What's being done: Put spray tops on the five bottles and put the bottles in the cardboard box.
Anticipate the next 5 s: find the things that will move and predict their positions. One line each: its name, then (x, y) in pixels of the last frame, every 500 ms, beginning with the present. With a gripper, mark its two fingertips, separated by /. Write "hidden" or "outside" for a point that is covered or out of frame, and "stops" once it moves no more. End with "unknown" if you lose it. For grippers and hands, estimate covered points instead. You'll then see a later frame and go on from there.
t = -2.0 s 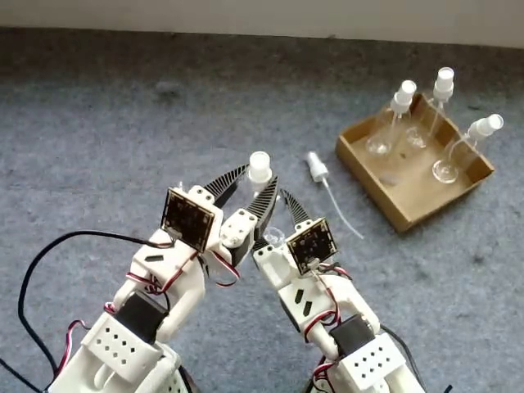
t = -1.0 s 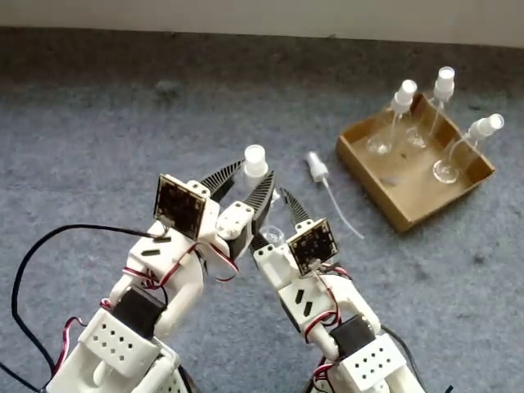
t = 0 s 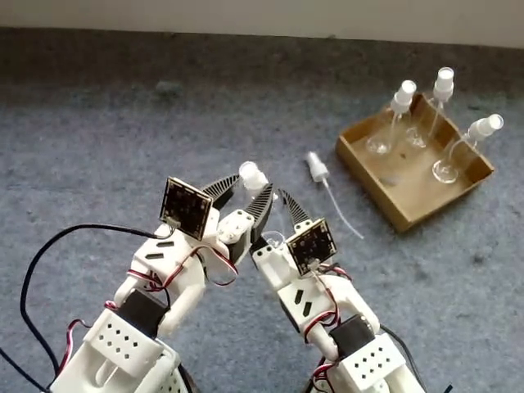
clear plastic bottle: (269, 221) (269, 220) (269, 220) (272, 218) (284, 207) (290, 192) (295, 178) (277, 183) (271, 182) (341, 169) (430, 169)
white spray top with tube: (259, 186) (260, 184) (261, 182) (266, 178) (282, 172) (290, 159) (298, 147) (280, 153) (276, 162) (353, 161) (449, 158)
left gripper: (241, 174)/(272, 183) (242, 170)/(277, 181) (243, 165)/(277, 178) (238, 169)/(268, 181) (235, 190)/(251, 199) (253, 208)/(266, 217) (271, 226)/(281, 236) (278, 229)/(289, 238) (268, 213)/(278, 219) (255, 203)/(267, 208) (255, 203)/(267, 208)
right gripper: (244, 213)/(278, 188) (245, 213)/(279, 189) (245, 213)/(279, 189) (248, 210)/(283, 188) (262, 198)/(299, 178) (267, 182)/(306, 164) (271, 168)/(314, 150) (253, 176)/(296, 154) (248, 179)/(292, 158) (321, 162)/(369, 157) (416, 152)/(465, 163)

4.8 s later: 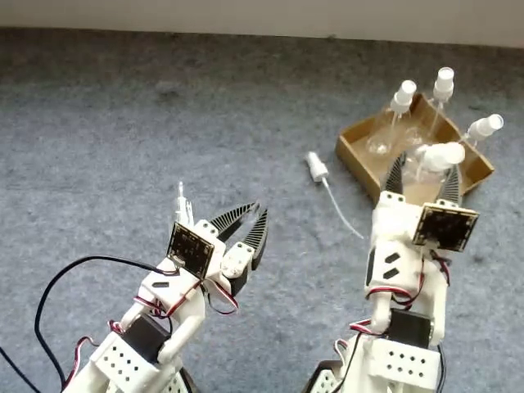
clear plastic bottle: (421, 165) (443, 174) (444, 169) (439, 169) (429, 159) (425, 156) (422, 155) stops
white spray top with tube: (438, 158) (466, 157) (469, 148) (461, 147) (451, 133) (446, 130) (443, 129) (441, 127) stops
right gripper: (404, 151)/(454, 161) (433, 154)/(480, 165) (437, 148)/(476, 163) (429, 150)/(464, 164) (419, 139)/(454, 155) (415, 136)/(450, 153) (413, 136)/(447, 152) stops

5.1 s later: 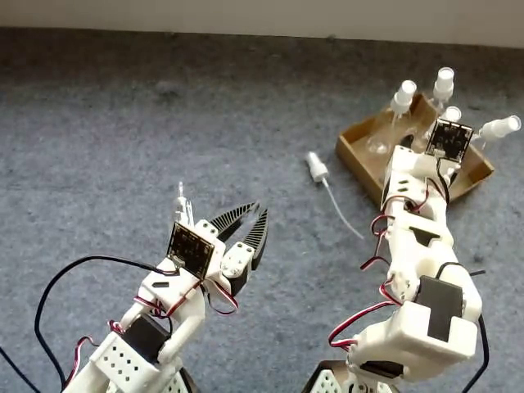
left gripper: (255, 203)/(267, 208) (255, 203)/(267, 208) (255, 203)/(267, 208) (255, 203)/(267, 208) (255, 203)/(267, 208) (255, 203)/(267, 208) (255, 203)/(267, 208) (255, 203)/(267, 208) (255, 203)/(267, 208) (249, 198)/(260, 203) (237, 193)/(249, 199)
right gripper: (411, 134)/(446, 151) (411, 134)/(451, 153) (412, 132)/(457, 153) (416, 125)/(463, 149) (419, 118)/(468, 142) (423, 111)/(473, 136) (427, 105)/(477, 130) (428, 94)/(480, 120) (429, 84)/(483, 109) (442, 76)/(498, 100) (422, 105)/(483, 121)

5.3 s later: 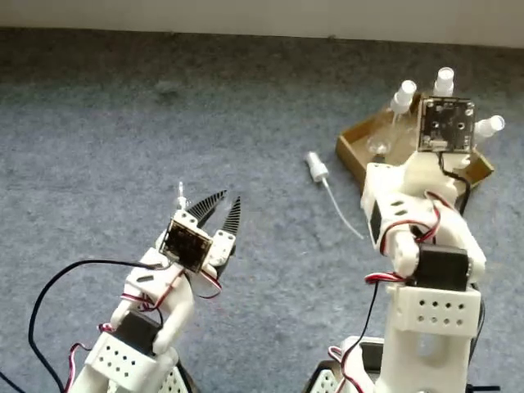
clear plastic bottle: (185, 227) (185, 227) (183, 227) (181, 227) (181, 226) (189, 222) (196, 219) (235, 140) (304, 162) (326, 203) (334, 235)
left gripper: (226, 190)/(240, 196) (126, 181)/(139, 180) (103, 192)/(116, 191) (79, 204)/(92, 202) (61, 213)/(73, 210) (61, 213)/(73, 210) (61, 213)/(73, 210) (63, 212)/(76, 209) (72, 209)/(85, 207) (104, 214)/(116, 214) (140, 219)/(153, 221)
right gripper: (379, 154)/(446, 160) (325, 219)/(378, 208) (269, 219)/(318, 205) (212, 219)/(257, 203) (168, 219)/(208, 202) (174, 219)/(208, 203) (179, 219)/(208, 205) (211, 140)/(250, 126) (278, 160)/(323, 151) (298, 200)/(343, 192) (305, 231)/(348, 223)

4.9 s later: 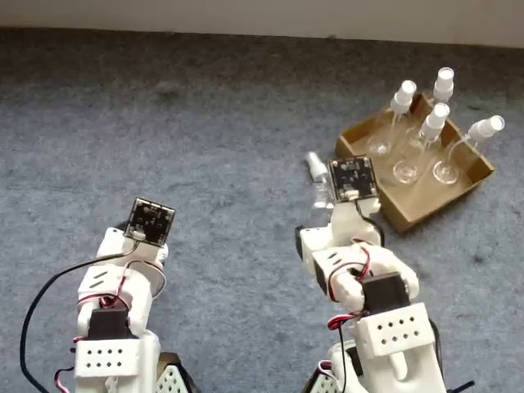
clear plastic bottle: (332, 233) (339, 244) (352, 242) (358, 240) stops
left gripper: (133, 220)/(146, 221) (169, 214)/(181, 220) (219, 197)/(230, 206) (257, 161)/(270, 172) (281, 152)/(297, 160) (296, 156)/(318, 161) (291, 164)/(315, 160) (301, 166)/(327, 161) (306, 171)/(330, 166) stops
right gripper: (304, 230)/(346, 222) (311, 233)/(355, 229) (325, 228)/(368, 227) (331, 228)/(375, 227) (331, 230)/(375, 228) stops

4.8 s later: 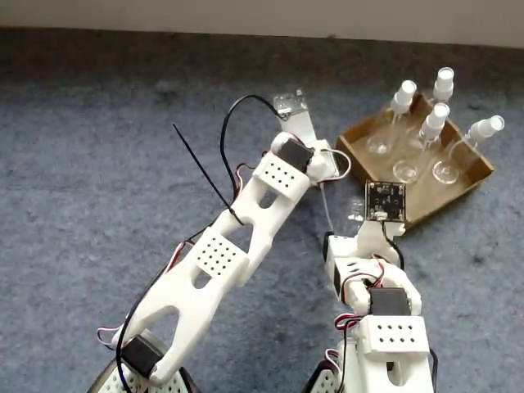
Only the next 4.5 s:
clear plastic bottle: (358, 243) (358, 243) (336, 229) (315, 216) (295, 207) (279, 200) stops
white spray top with tube: (321, 182) (317, 182) (278, 150) (242, 129) (219, 149) (209, 163) (232, 122) (251, 103) (264, 94) (276, 87)
left gripper: (306, 173)/(329, 165) (305, 171)/(326, 167) (271, 128)/(292, 128) (239, 99)/(261, 103) (216, 125)/(242, 131) (204, 142)/(234, 150) (220, 99)/(256, 107) (231, 79)/(274, 84) (246, 69)/(287, 74) (263, 60)/(298, 66)
right gripper: (331, 233)/(374, 232) (331, 233)/(374, 232) (308, 218)/(351, 214) (287, 204)/(329, 197) (268, 196)/(308, 187) (253, 189)/(292, 179) stops

